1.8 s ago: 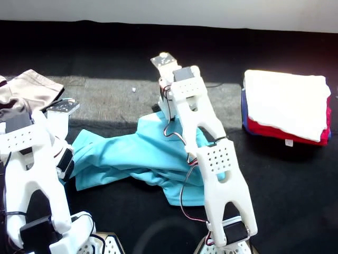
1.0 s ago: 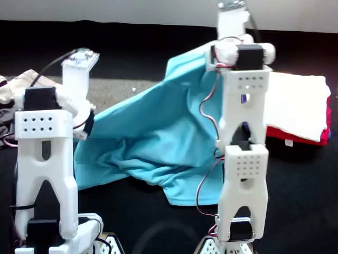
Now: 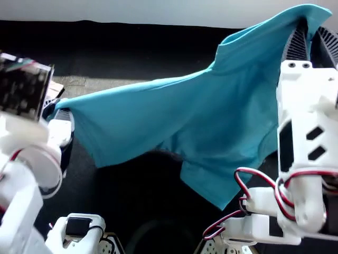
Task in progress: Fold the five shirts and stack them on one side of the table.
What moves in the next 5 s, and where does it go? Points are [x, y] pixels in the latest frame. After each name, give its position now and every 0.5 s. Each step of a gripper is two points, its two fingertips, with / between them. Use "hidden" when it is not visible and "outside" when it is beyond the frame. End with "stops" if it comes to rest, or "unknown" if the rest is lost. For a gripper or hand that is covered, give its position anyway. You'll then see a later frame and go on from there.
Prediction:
turquoise T-shirt: [206, 114] [206, 121] [199, 126] [187, 129] [171, 116] [163, 107] [167, 113] [170, 122] [171, 127] [172, 133] [173, 136]
left gripper: [57, 100]/[62, 103] [36, 100]/[42, 104] [32, 103]/[38, 106] [37, 107]/[43, 109] [55, 79]/[59, 81] [71, 60]/[75, 61] [83, 74]/[86, 76] [89, 97]/[92, 99] [89, 117]/[92, 118] [89, 136]/[92, 138] [91, 150]/[94, 151]
right gripper: [303, 19]/[315, 28] [327, 36]/[331, 44] [323, 38]/[330, 47] [301, 30]/[317, 40] [255, 24]/[266, 29] [219, 26]/[224, 27] [210, 44]/[215, 45] [211, 68]/[215, 68] [221, 89]/[225, 89] [230, 110]/[234, 111] [234, 138]/[238, 139]

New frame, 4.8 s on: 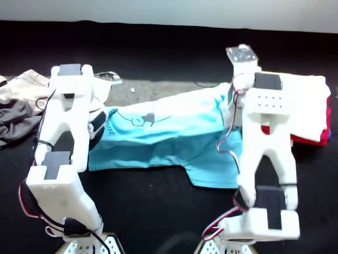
turquoise T-shirt: [173, 135] [173, 138] [172, 140] [170, 141] [169, 140] [168, 130] [168, 124] stops
left gripper: [89, 147]/[92, 149] [93, 153]/[96, 155] [93, 152]/[100, 155] [93, 134]/[104, 137] [99, 116]/[106, 117] [96, 104]/[100, 105] [91, 100]/[95, 101] [85, 97]/[89, 98] [79, 96]/[83, 99] [74, 93]/[80, 100] [79, 105]/[87, 110]
right gripper: [234, 129]/[238, 129] [235, 153]/[239, 153] [233, 160]/[238, 162] [218, 137]/[226, 141] [206, 118]/[212, 120] [208, 104]/[212, 105] [208, 93]/[214, 95] [206, 96]/[214, 99] [209, 98]/[215, 101] [214, 89]/[220, 90] [212, 92]/[218, 93]

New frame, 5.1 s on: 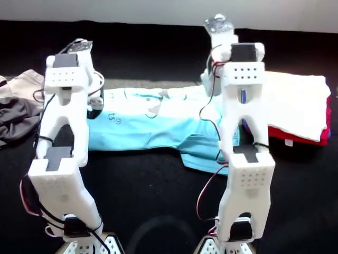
left gripper: [84, 114]/[92, 119] [97, 134]/[102, 137] [95, 134]/[99, 135] stops
right gripper: [211, 95]/[217, 97] [196, 134]/[201, 135] [193, 164]/[198, 164] [216, 135]/[220, 135] [221, 105]/[225, 105] [223, 90]/[227, 90] [208, 85]/[213, 85] [212, 89]/[216, 89] [220, 83]/[224, 83] [225, 74]/[231, 74] [205, 119]/[212, 123]

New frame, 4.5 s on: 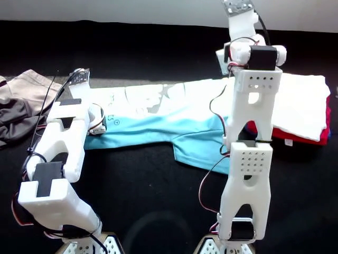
turquoise T-shirt: [166, 120] [166, 120] [166, 120] [165, 119] [160, 111] stops
left gripper: [95, 134]/[99, 135] [95, 134]/[99, 135] [95, 134]/[99, 135] [95, 134]/[99, 135] [95, 134]/[99, 135] [95, 134]/[99, 135] [95, 134]/[99, 135] [95, 134]/[99, 135] [95, 134]/[99, 135] [92, 133]/[96, 134] [84, 131]/[89, 131]
right gripper: [225, 74]/[231, 74] [205, 119]/[212, 123] [185, 165]/[193, 173] [199, 158]/[203, 159] [210, 115]/[213, 115] [202, 94]/[206, 94] [199, 108]/[204, 110] [197, 123]/[203, 125] [185, 120]/[191, 121] [183, 108]/[187, 108] [195, 88]/[201, 88]

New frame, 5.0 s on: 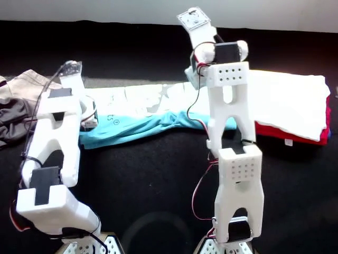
turquoise T-shirt: [158, 109] [158, 109] [158, 109] [158, 109] [159, 109] [147, 112] [131, 115] [147, 111] [165, 110] [166, 110] [167, 110]
left gripper: [84, 131]/[89, 131] [81, 125]/[93, 124] [79, 121]/[95, 120] [81, 121]/[96, 120] [85, 121]/[95, 120] [75, 123]/[78, 124] [70, 117]/[74, 118] [131, 101]/[135, 102] [178, 104]/[182, 106] [180, 110]/[184, 112] [182, 117]/[187, 119]
right gripper: [195, 88]/[201, 88] [215, 147]/[220, 148] [226, 179]/[231, 179] [218, 165]/[223, 165] [207, 154]/[212, 153] [211, 155]/[215, 154] [216, 157]/[221, 157] [222, 160]/[227, 160] [227, 162]/[231, 163] stops

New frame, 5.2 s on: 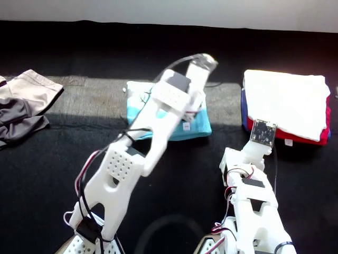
turquoise T-shirt: [168, 111] [171, 110] [171, 110] [171, 110] [171, 110] [171, 110] [171, 110] [171, 110] [171, 110] [174, 108] [177, 105]
left gripper: [183, 120]/[188, 122] [189, 107]/[195, 110] [144, 92]/[151, 94] [100, 99]/[107, 102] [91, 104]/[97, 106] [90, 110]/[95, 112] [90, 117]/[95, 118] [91, 122]/[95, 123] stops
right gripper: [227, 162]/[231, 163] [227, 162]/[231, 163] [222, 149]/[227, 150] [207, 119]/[216, 122] [201, 99]/[213, 106] [195, 97]/[209, 105] [190, 99]/[205, 107] [187, 100]/[202, 108] [190, 101]/[201, 107] [195, 101]/[201, 103] [201, 94]/[205, 95]

